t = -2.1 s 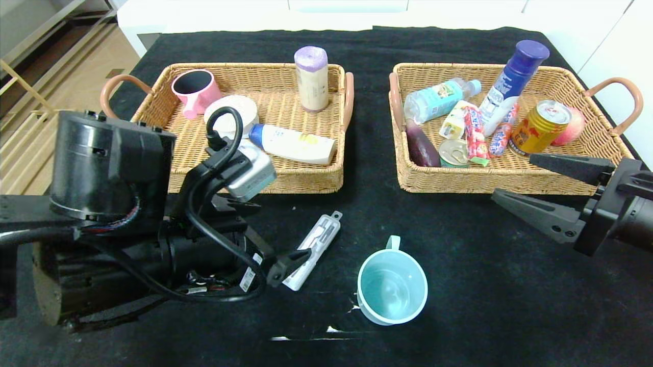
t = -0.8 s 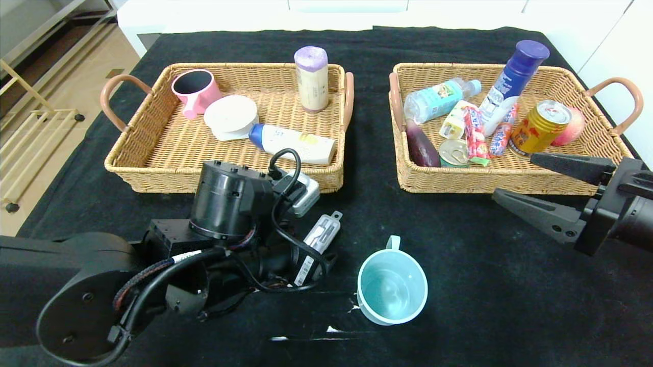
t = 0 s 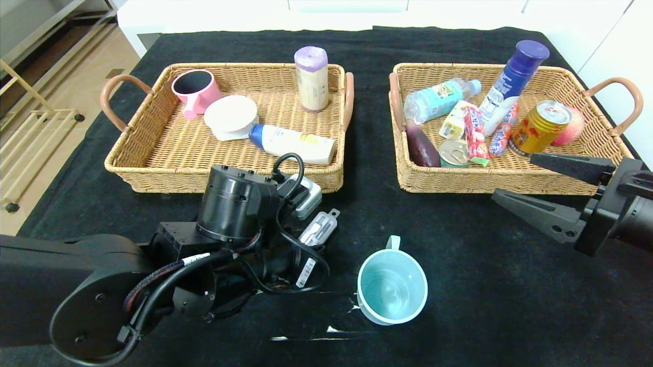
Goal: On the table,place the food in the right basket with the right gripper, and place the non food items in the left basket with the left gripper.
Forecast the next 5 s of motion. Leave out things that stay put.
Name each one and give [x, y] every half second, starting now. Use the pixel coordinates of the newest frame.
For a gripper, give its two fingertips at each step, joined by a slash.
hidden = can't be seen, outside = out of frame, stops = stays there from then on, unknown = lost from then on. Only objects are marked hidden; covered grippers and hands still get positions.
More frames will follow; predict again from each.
small tool in clear blister pack: [309, 247] [309, 247] [302, 239] [284, 214] [253, 165] [244, 143] [236, 121] [235, 114] [250, 137] [254, 144] [254, 144]
robot's left gripper: [301, 235]/[319, 247] [303, 236]/[318, 247] [299, 235]/[315, 246] [278, 214]/[295, 225] [239, 158]/[258, 164] [206, 120]/[227, 123] [207, 101]/[227, 102] [227, 108]/[245, 110] [220, 111]/[255, 114] [192, 128]/[241, 125] [158, 171]/[216, 159]

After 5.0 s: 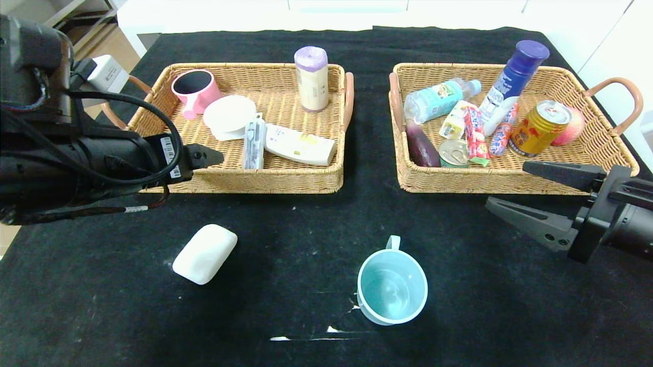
white soap bar: [205, 254] [205, 254] [205, 254] [205, 254] [205, 254] [205, 254] [206, 253] [209, 237] [214, 216] [218, 195] [232, 144]
robot's left gripper: [158, 171]/[216, 159] [137, 238]/[202, 238] [132, 248]/[192, 268] [153, 242]/[208, 265] [173, 239]/[223, 262] [180, 241]/[229, 264] [191, 248]/[219, 261] [191, 249]/[219, 263] [192, 248]/[220, 261] [199, 191]/[230, 202] [214, 141]/[245, 150]

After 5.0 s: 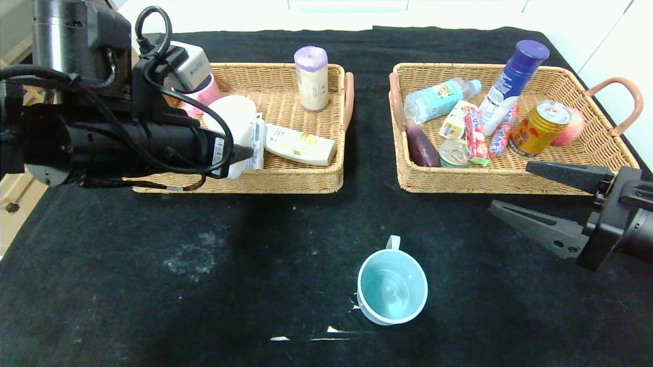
small tool in clear blister pack: [254, 144] [254, 144] [254, 144] hidden hidden hidden hidden [238, 146] stops
white soap bar: [232, 144] [243, 119] [255, 121] [265, 151] [262, 156] stops
robot's left gripper: [214, 141]/[245, 150] [230, 116]/[260, 124] [242, 117]/[271, 124] [240, 118]/[277, 128] [227, 121]/[274, 134] [164, 105]/[229, 120] [168, 117]/[241, 138] [209, 128]/[278, 156] [246, 154]/[306, 187] [257, 187]/[308, 236] [261, 189]/[311, 246]

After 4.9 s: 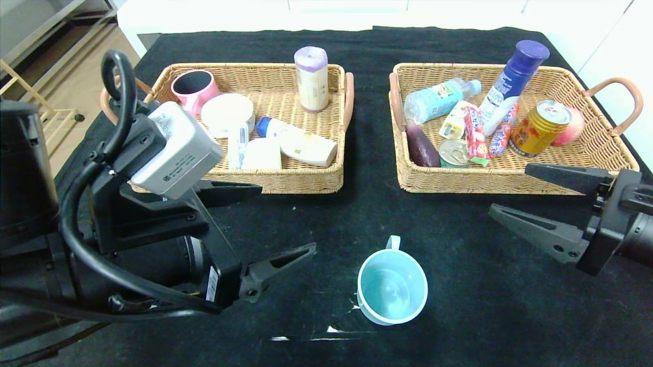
light blue mug: [392, 284] [392, 284] [392, 284] [392, 284] [392, 284] [392, 284] [389, 291] [381, 284] [371, 272] [361, 259] [310, 243]
robot's left gripper: [260, 191]/[309, 249] [260, 190]/[309, 247] [216, 200]/[267, 254] [181, 205]/[234, 253] [173, 200]/[228, 245] [169, 199]/[224, 243] [169, 199]/[224, 243] [169, 201]/[224, 246] [169, 201]/[224, 246] [168, 202]/[223, 246] [152, 192]/[209, 237]
robot's right gripper: [497, 208]/[531, 170] [487, 225]/[521, 179] [473, 287]/[509, 225] [432, 277]/[489, 228] [400, 287]/[460, 244] [382, 288]/[441, 250] [395, 283]/[421, 266] [405, 277]/[410, 274] [407, 270]/[412, 267] [384, 241]/[390, 237] [327, 225]/[334, 222]

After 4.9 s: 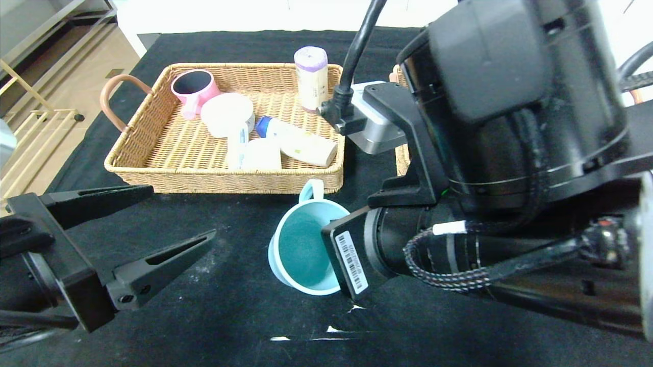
light blue mug: [313, 244] [287, 241] [284, 241] [286, 241] [288, 226] [290, 217] stops
robot's left gripper: [153, 192]/[210, 237] [147, 189]/[204, 235] [146, 189]/[204, 235] [148, 191]/[205, 238] [149, 194]/[206, 241] [153, 194]/[207, 244] [159, 195]/[214, 243] [171, 202]/[224, 249] [180, 207]/[233, 250] [178, 202]/[235, 239] [179, 181]/[237, 213]
robot's right gripper: [334, 226]/[340, 223] [304, 226]/[310, 223] [309, 225]/[314, 222] [306, 228]/[311, 226] [292, 231]/[320, 220] [275, 214]/[330, 197] [300, 199]/[366, 180] [348, 215]/[405, 182] [425, 244]/[469, 208] [459, 239]/[502, 212] [473, 232]/[515, 206]

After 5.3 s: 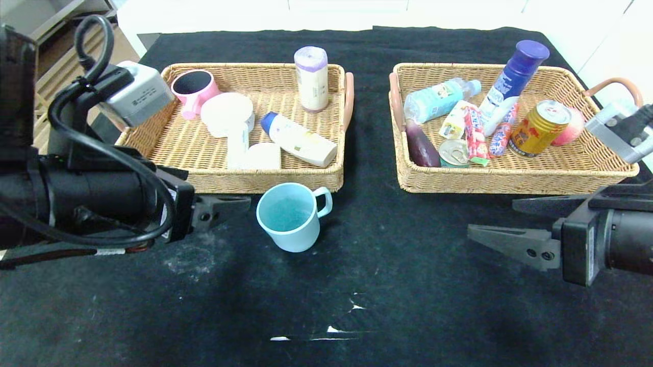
light blue mug: [291, 216] [291, 216] [290, 216] [287, 216] [280, 216] [275, 209] [251, 168] [235, 132] [234, 113] [245, 112] [261, 106]
robot's left gripper: [186, 176]/[243, 202] [215, 177]/[267, 200] [226, 186]/[276, 209] [239, 194]/[266, 206] [251, 200]/[255, 202] [251, 203]/[254, 205] [221, 170]/[225, 171] [196, 115]/[200, 116] [203, 108]/[207, 108] [206, 104]/[221, 107] [197, 103]/[236, 111]

